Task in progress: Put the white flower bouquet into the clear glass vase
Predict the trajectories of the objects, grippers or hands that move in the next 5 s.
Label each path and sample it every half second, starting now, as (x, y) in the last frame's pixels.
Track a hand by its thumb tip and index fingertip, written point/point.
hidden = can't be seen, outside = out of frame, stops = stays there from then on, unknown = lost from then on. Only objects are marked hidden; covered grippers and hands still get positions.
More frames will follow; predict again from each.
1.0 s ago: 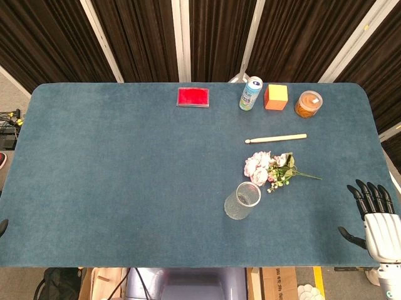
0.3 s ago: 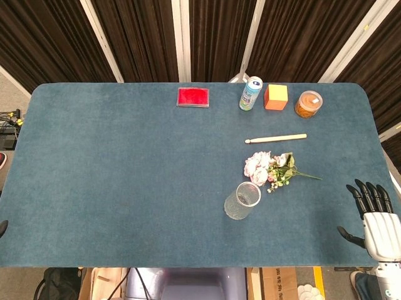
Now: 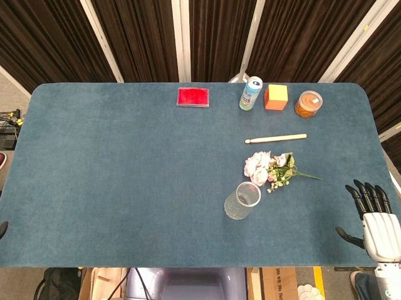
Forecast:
white flower bouquet: (274, 170) (274, 170) (274, 170) (274, 170) (274, 170) (274, 170) (275, 164) (294, 128) (314, 126) (304, 146) (291, 161)
right robot hand: (336, 227)/(346, 186) (322, 208)/(329, 164) (298, 193)/(298, 150) (280, 190)/(276, 151) (272, 186)/(267, 152) (270, 182)/(266, 154) (273, 175)/(270, 147) (294, 144)/(286, 129) (307, 146)/(300, 130) (296, 166)/(290, 147) (285, 178)/(280, 160)

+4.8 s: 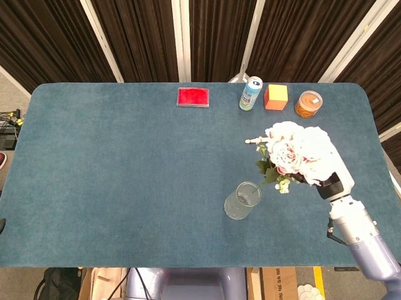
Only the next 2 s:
white flower bouquet: (294, 157) (285, 166) (266, 182) (242, 191) (242, 191)
right robot hand: (289, 175)/(283, 157) (279, 184)/(275, 166) (264, 199)/(259, 178) (265, 208)/(266, 152) (320, 196)/(328, 143)

